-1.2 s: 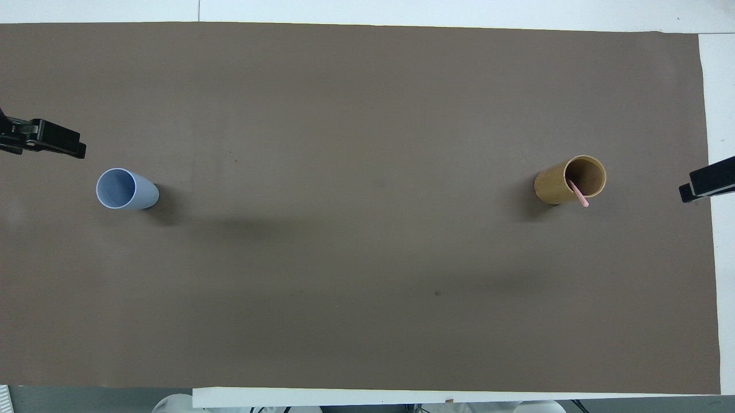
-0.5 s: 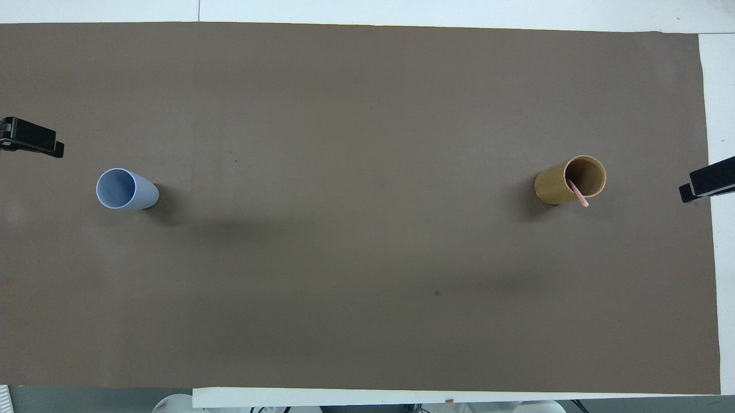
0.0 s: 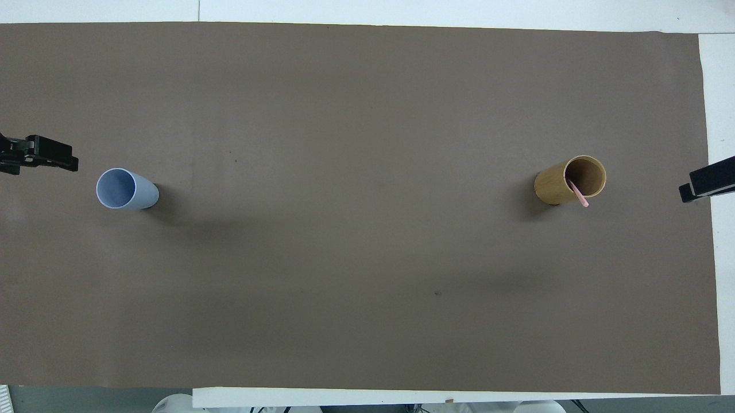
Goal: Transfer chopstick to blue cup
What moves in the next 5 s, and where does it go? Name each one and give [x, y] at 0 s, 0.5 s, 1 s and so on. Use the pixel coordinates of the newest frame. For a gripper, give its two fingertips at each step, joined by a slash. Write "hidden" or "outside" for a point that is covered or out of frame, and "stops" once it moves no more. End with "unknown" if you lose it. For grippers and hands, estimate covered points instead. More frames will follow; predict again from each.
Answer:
blue cup: [126, 189] [126, 189] [130, 193] [150, 192] [222, 183] [345, 221] [368, 229] stops
robot's left gripper: [71, 164]/[16, 168] [108, 191]/[62, 200] [119, 198]/[90, 206] [107, 197]/[105, 198] [216, 191]/[213, 192] [325, 219]/[322, 220] [354, 232]/[351, 233] [369, 229]/[337, 238] [340, 192]/[293, 209] [143, 142]/[93, 162] [72, 150]/[12, 152]
robot's right gripper: outside/[686, 190] outside/[686, 190] outside/[686, 190] outside/[686, 190] outside/[686, 190] outside/[686, 190] outside/[686, 190] outside/[686, 190] outside/[682, 190] [659, 165]/[600, 170] [607, 171]/[559, 168]

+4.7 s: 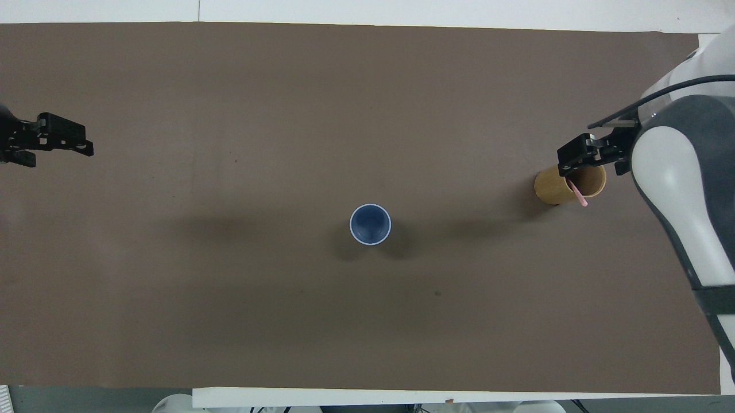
pink chopstick: [572, 186] [572, 186] [572, 186] [572, 189] [572, 182] [560, 179] [416, 203] [356, 232] [357, 240] stops
tan wooden cup: [570, 180] [570, 180] [570, 180] [567, 179] [550, 172] [550, 172] hidden [550, 172] stops
robot's left gripper: [83, 150]/[28, 159] [65, 147]/[2, 147] [85, 146]/[25, 148] [87, 152]/[28, 156] stops
robot's right gripper: [612, 166]/[560, 167] [607, 179]/[560, 174] [598, 200]/[560, 196] [582, 203]/[574, 202] [587, 205]/[583, 204] [588, 194]/[583, 192] [354, 215]/[350, 211] [342, 248]/[337, 244] [347, 261]/[341, 255] [413, 223]/[377, 190] [637, 162]/[579, 145]

